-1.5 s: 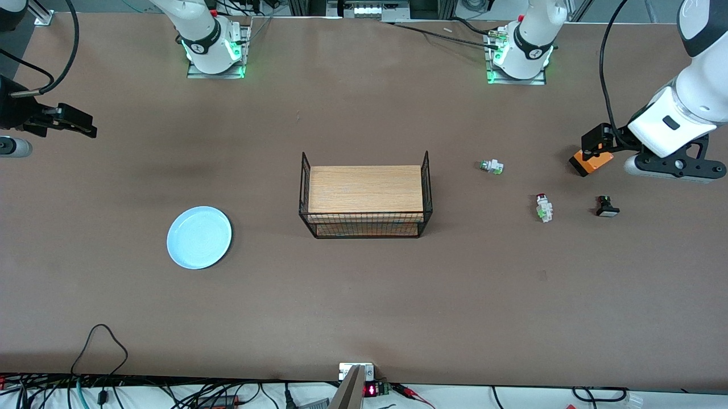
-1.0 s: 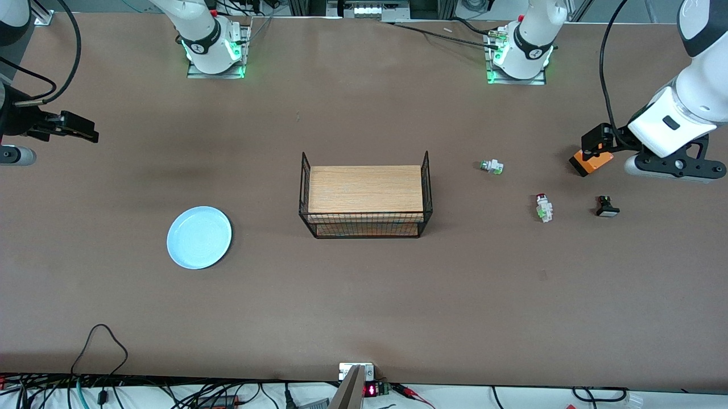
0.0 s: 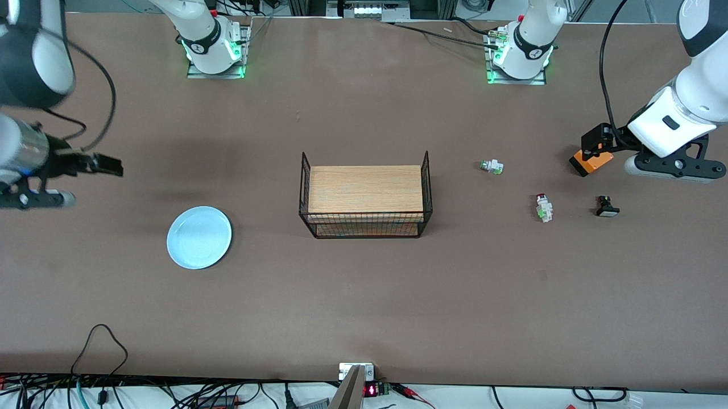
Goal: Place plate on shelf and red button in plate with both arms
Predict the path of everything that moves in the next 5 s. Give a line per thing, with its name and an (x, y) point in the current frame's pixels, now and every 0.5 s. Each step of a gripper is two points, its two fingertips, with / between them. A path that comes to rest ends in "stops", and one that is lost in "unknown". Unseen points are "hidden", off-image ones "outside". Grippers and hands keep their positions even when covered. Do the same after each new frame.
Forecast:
light blue plate: (199, 237) (199, 237) (199, 237) (199, 237) (199, 237) (199, 237) (199, 239) (199, 241) (196, 230) (187, 218) (170, 192)
robot's right gripper: (77, 172)/(119, 172) (112, 208)/(149, 208) (126, 223)/(160, 224) (132, 240)/(163, 241) (145, 244)/(175, 246) (159, 247)/(182, 248) (165, 246)/(175, 246) (169, 237)/(172, 237) (164, 226)/(165, 226) (152, 215)/(153, 215) (129, 187)/(130, 188)

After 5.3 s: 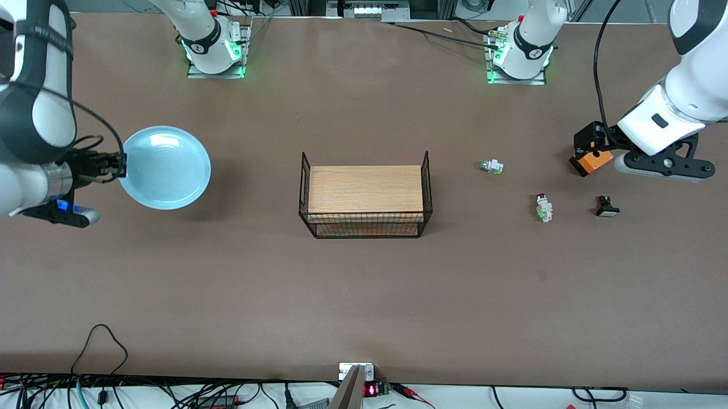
light blue plate: (164, 167) (213, 155) (272, 147) (309, 149) (342, 157) (360, 172) (364, 176) (373, 178) (376, 179) stops
robot's right gripper: (123, 156)/(124, 157) (175, 135)/(176, 136) (238, 123)/(239, 124) (280, 121)/(281, 121) (316, 126)/(317, 127) (335, 145)/(335, 146) (339, 150)/(340, 151) (350, 151)/(351, 152) (353, 154)/(353, 155) stops

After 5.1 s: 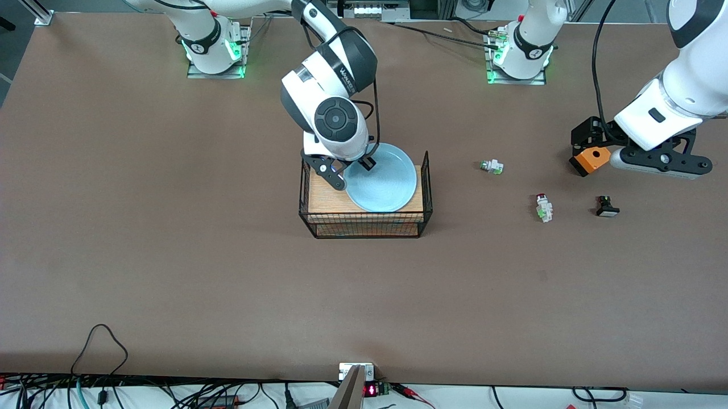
red button with white body: (544, 208) (544, 208) (544, 208) (544, 208) (544, 208) (544, 208) (545, 206) (542, 198) (532, 185) (449, 145) (390, 164)
robot's left gripper: (576, 152)/(622, 159) (575, 152)/(621, 158) (561, 149)/(603, 156) (560, 198)/(596, 202) (551, 213)/(581, 213) (538, 209)/(565, 208) (538, 213)/(552, 213) (545, 206)/(555, 206) (526, 189)/(537, 192) (441, 152)/(454, 155) (378, 171)/(390, 172)
robot's right gripper: (353, 153)/(356, 156) (343, 150)/(360, 166) (326, 141)/(349, 164) (248, 149)/(282, 164) (126, 177)/(169, 175) (86, 187)/(135, 183) (83, 195)/(132, 189) (73, 190)/(119, 184) (68, 176)/(112, 170) (64, 182)/(109, 176) (57, 182)/(102, 177)

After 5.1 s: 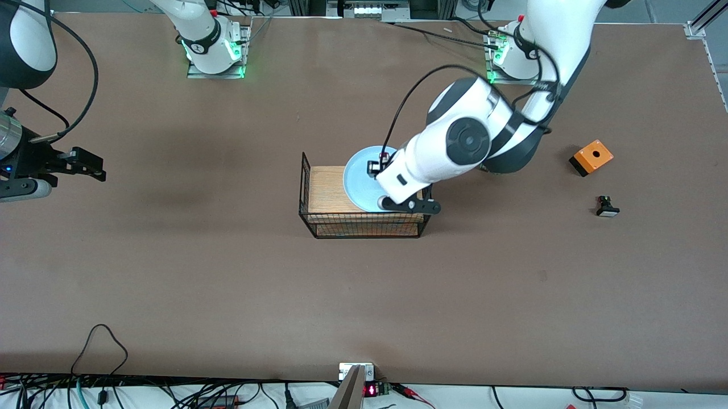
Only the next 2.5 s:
red button with white body: (383, 167) (368, 182) (365, 185) stops
robot's left gripper: (377, 175)/(389, 176) (366, 185)/(382, 187) (383, 180)/(419, 184) (455, 164)/(498, 166) (549, 167)/(595, 172) (585, 154)/(631, 157)
robot's right gripper: (57, 183)/(102, 178) (43, 173)/(91, 167) stops

